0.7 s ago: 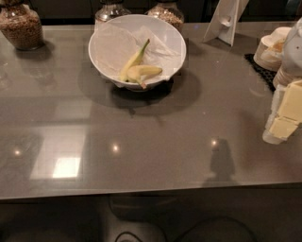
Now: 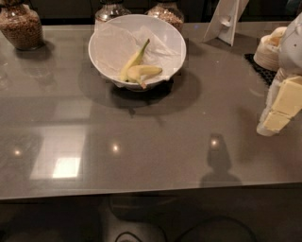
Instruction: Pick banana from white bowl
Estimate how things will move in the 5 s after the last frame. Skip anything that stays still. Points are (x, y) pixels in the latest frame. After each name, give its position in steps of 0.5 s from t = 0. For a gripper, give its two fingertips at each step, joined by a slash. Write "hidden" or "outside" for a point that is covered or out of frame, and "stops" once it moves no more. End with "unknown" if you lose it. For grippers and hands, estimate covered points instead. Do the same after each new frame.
robot gripper: (266, 47)/(263, 131) (232, 20)/(235, 102) (218, 5)/(219, 79) (214, 0)/(212, 67) (208, 0)/(208, 63) (185, 2)/(187, 55) (164, 14)/(172, 56) (144, 31)/(159, 62) (135, 44)/(149, 71) (132, 54)/(144, 80) (130, 59)/(144, 82)

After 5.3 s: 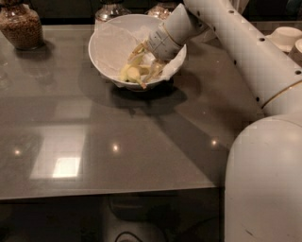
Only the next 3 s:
curved yellow banana with brown stem: (143, 73) (143, 73) (143, 74) (147, 68) (153, 56) (162, 42) (176, 31)
robot gripper: (128, 61)/(143, 82) (126, 64)/(143, 82) (126, 68)/(143, 79) (131, 62)/(146, 72) (136, 49)/(152, 60) (144, 34)/(161, 47) (157, 22)/(174, 38)

